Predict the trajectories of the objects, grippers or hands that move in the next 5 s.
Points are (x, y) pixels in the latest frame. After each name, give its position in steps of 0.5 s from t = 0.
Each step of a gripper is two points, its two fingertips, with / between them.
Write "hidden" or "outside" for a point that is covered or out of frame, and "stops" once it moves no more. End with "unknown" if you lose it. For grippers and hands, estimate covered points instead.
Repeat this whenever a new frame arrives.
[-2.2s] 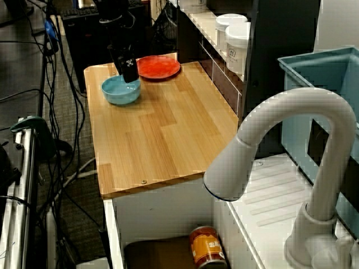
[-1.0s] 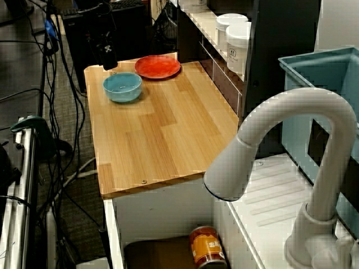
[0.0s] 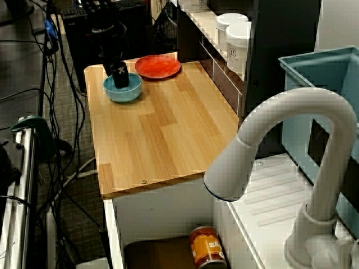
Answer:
light blue bowl: (122, 87) (124, 94) (132, 109) (134, 130) (136, 151) (135, 159) stops
black robot gripper: (122, 87)/(114, 77) (120, 99)/(115, 90) (127, 115)/(124, 109) (127, 137)/(124, 130) (126, 159)/(124, 152) (123, 151)/(121, 144) (120, 134)/(118, 127) (122, 139)/(119, 131) (125, 147)/(123, 140) (133, 157)/(130, 150) (141, 168)/(138, 161)

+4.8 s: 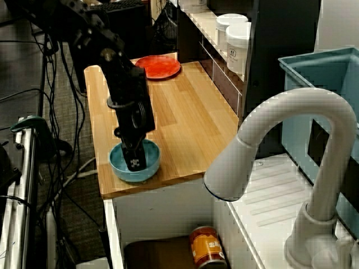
light blue bowl: (135, 160) (141, 157) (156, 146) (176, 137) (177, 129) (168, 119) (159, 103) stops
black robot gripper: (137, 170)/(134, 162) (147, 167)/(144, 159) (169, 152)/(164, 146) (188, 143)/(182, 137) (180, 136)/(174, 131) (170, 122)/(164, 116) (163, 99)/(157, 94) (157, 76)/(151, 71) (148, 52)/(142, 47) (149, 62)/(143, 57) (161, 82)/(155, 77)

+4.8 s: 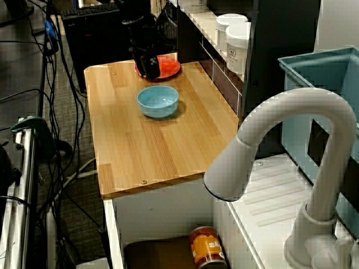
light blue bowl: (158, 101) (158, 102) (157, 105) (157, 105) (157, 105) (157, 105) (157, 105) (150, 107) (137, 111) (134, 111) (133, 112)
black robot gripper: (154, 78)/(148, 73) (168, 87)/(163, 81) (165, 94)/(160, 88) (159, 90)/(154, 84) (154, 92)/(149, 86) (155, 100)/(150, 94) (158, 109)/(153, 103) (148, 113)/(144, 107) (123, 115)/(120, 108) (113, 111)/(110, 104) (115, 113)/(111, 103)

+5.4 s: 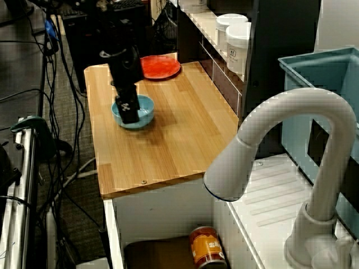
light blue bowl: (133, 112) (133, 112) (135, 113) (132, 124) (125, 137) (119, 149) stops
black robot gripper: (131, 123)/(126, 108) (142, 130)/(135, 114) (138, 130)/(135, 121) (131, 141)/(130, 137) (122, 156)/(122, 151) (113, 169)/(114, 163) (113, 169)/(115, 154) (113, 151)/(117, 134) (116, 136)/(119, 120) (120, 140)/(122, 124) (120, 143)/(121, 134)

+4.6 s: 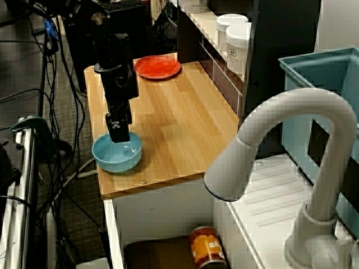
light blue bowl: (117, 151) (117, 151) (118, 142) (120, 123) (123, 99) (120, 79) (119, 73) (124, 84) stops
black robot gripper: (121, 142)/(123, 126) (120, 143)/(121, 135) (119, 133)/(119, 128) (119, 114)/(119, 110) (120, 92)/(119, 89) (115, 76)/(114, 73) (113, 70)/(112, 67) (119, 74)/(114, 71) (116, 71)/(111, 67) (113, 67)/(107, 63) (111, 64)/(103, 59)

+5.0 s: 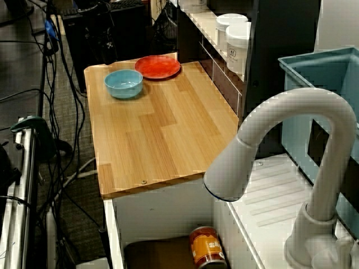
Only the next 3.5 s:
light blue bowl: (124, 84) (124, 85) (127, 91) (130, 100) (135, 115) (142, 137) (143, 144) (142, 145)
black robot gripper: (111, 64)/(103, 59) (121, 71)/(114, 65) (129, 79)/(122, 73) (126, 87)/(122, 83) (132, 103)/(128, 98) (139, 123)/(136, 117) (134, 119)/(132, 113) (125, 110)/(123, 104)

